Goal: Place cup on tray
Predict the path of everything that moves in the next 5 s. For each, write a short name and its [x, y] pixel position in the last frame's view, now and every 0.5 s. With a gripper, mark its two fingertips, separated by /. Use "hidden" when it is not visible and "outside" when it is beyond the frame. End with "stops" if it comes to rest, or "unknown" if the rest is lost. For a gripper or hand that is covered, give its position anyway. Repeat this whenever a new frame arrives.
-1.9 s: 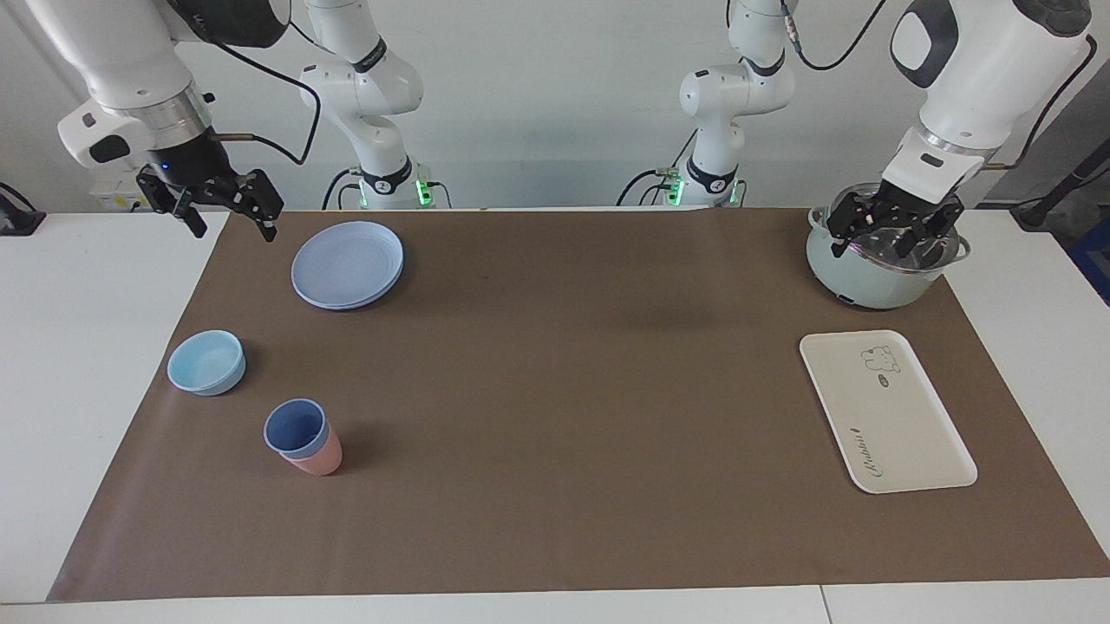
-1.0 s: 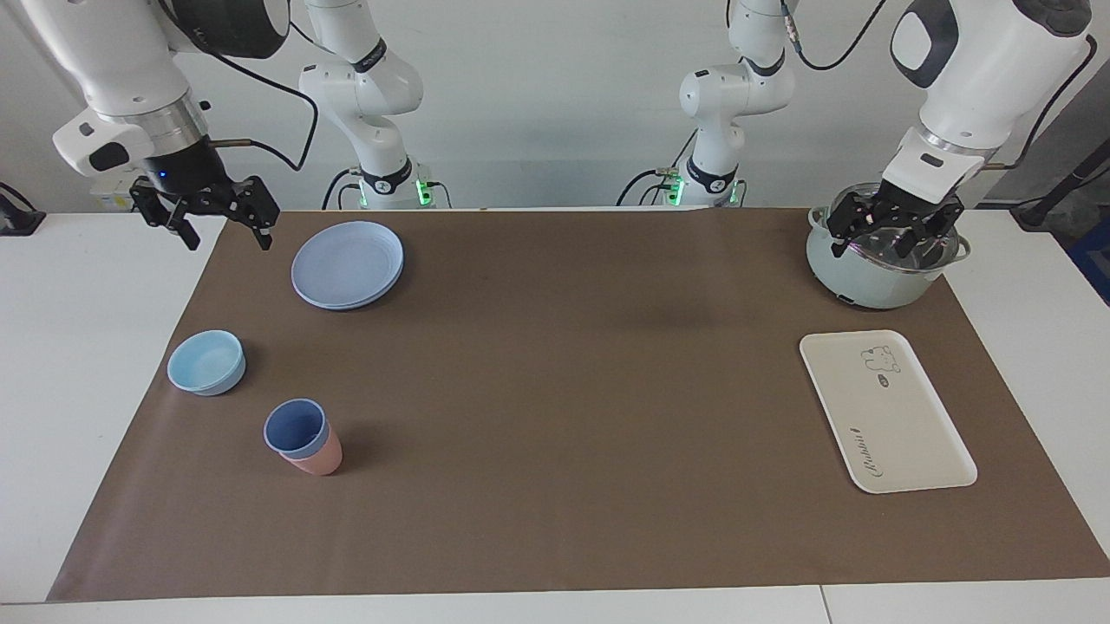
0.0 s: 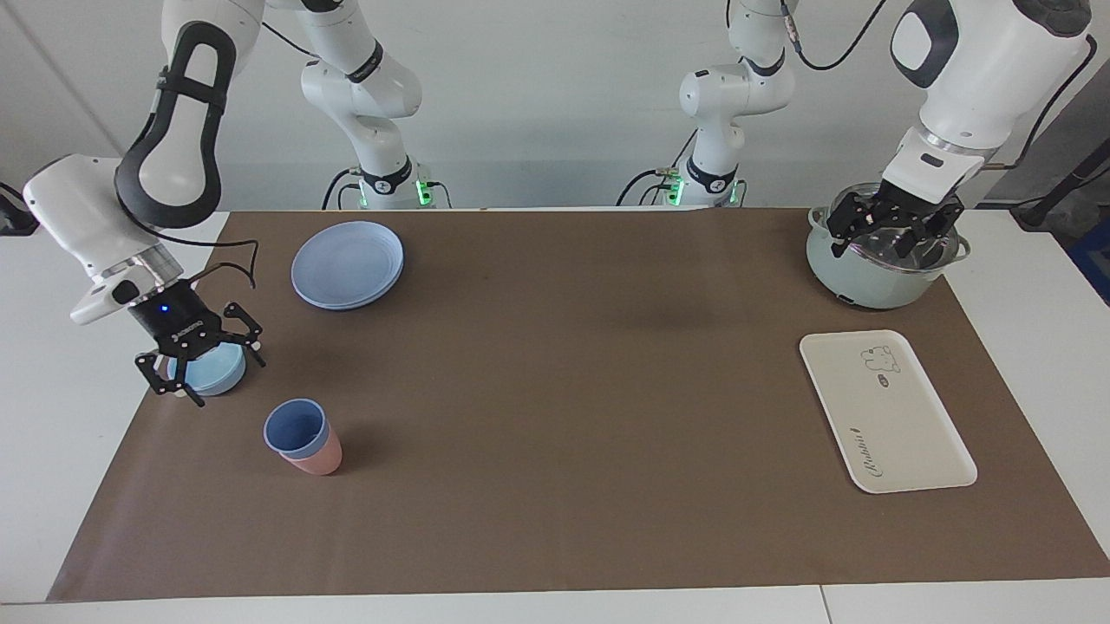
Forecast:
blue cup: [300, 433] [300, 433] [300, 433] [305, 439] [308, 439] [310, 440] [301, 406] [355, 362] [426, 318] [461, 290] [479, 295]
pink cup: [307, 442] [307, 442] [307, 442] [312, 446] [314, 447] [314, 450] [303, 413] [351, 366] [414, 319] [437, 292] [449, 298]
robot's left gripper: [840, 252]/[900, 252] [840, 252]/[900, 252] [840, 252]/[900, 252] [840, 252]/[900, 252] [840, 252]/[900, 252] [839, 252]/[899, 252] [824, 251]/[883, 252] [765, 250]/[809, 256] [640, 282]/[674, 290] [543, 298]/[571, 306] [502, 291]/[528, 299]
robot's right gripper: [205, 403]/[261, 367] [236, 429]/[286, 390] [261, 454]/[309, 415] [287, 466]/[333, 426] [298, 466]/[341, 428] [297, 473]/[339, 439] [282, 439]/[329, 404] [309, 386]/[357, 354] [389, 337]/[434, 307] [428, 307]/[462, 280] [444, 312]/[475, 285]

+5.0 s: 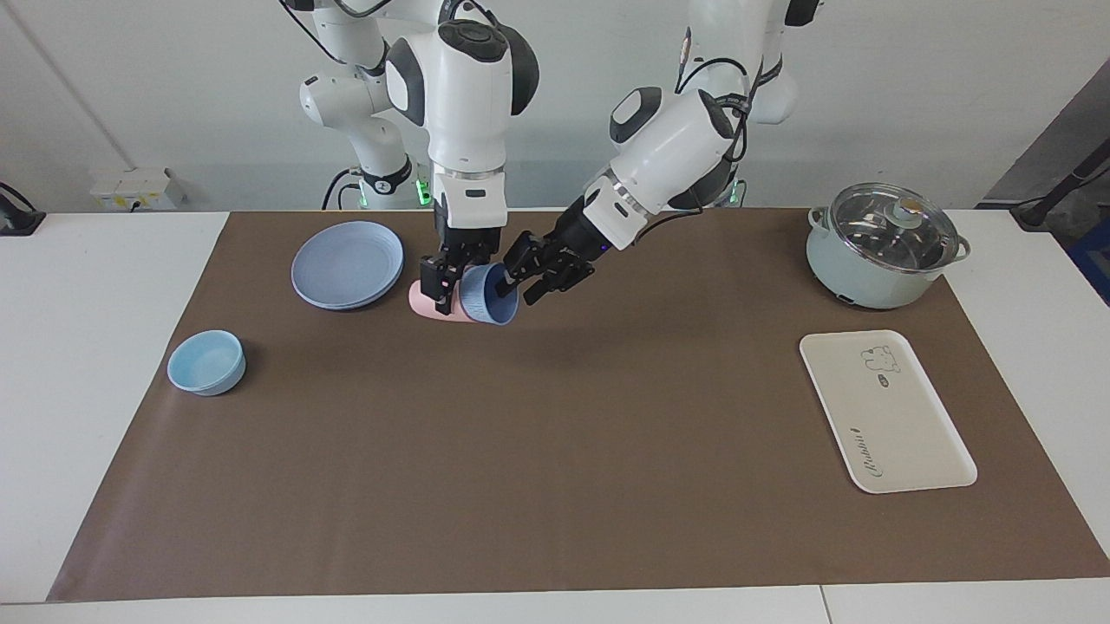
blue cup: [479, 295] [480, 292] [485, 291] [537, 302] [677, 349] [838, 383] [927, 402] [925, 407] [918, 414] stops
pink cup: [449, 298] [452, 299] [453, 301] [449, 303] [420, 320] [345, 370] [294, 424] [291, 439] [294, 443] stops
robot's left gripper: [502, 291]/[528, 299] [499, 293]/[506, 295] [504, 295]/[508, 296] [554, 300]/[557, 301] [705, 352]/[708, 352] [883, 384]/[886, 384] [955, 392]/[959, 392] [946, 404]/[949, 404] [935, 406]/[959, 403] [935, 371]/[977, 375] [898, 319]/[951, 329]
robot's right gripper: [444, 312]/[475, 285] [444, 313]/[475, 286] [445, 314]/[477, 288] [445, 316]/[477, 290] [406, 335]/[446, 308] [312, 392]/[367, 360] [272, 450]/[322, 414] [272, 457]/[318, 425] [277, 460]/[320, 429] [280, 459]/[323, 429] [270, 457]/[323, 423]

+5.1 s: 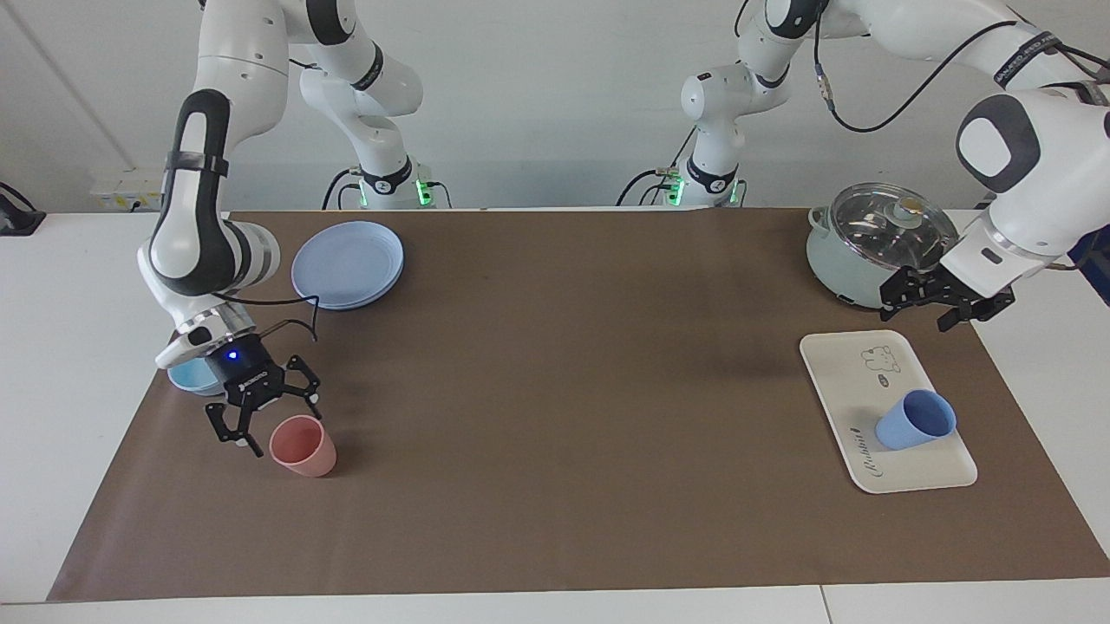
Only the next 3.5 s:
robot's left gripper: [886, 315]/[940, 324] [862, 262]/[921, 268] [853, 222]/[917, 227] [837, 203]/[898, 208] [830, 227]/[889, 229] [830, 229]/[890, 230] [830, 239]/[891, 242] [827, 246]/[887, 249]
robot's right gripper: [264, 455]/[318, 421] [247, 427]/[307, 393] [226, 384]/[289, 352] [248, 321]/[315, 304] [225, 222]/[292, 224] [228, 220]/[294, 223] [242, 223]/[307, 224] [238, 224]/[304, 224]

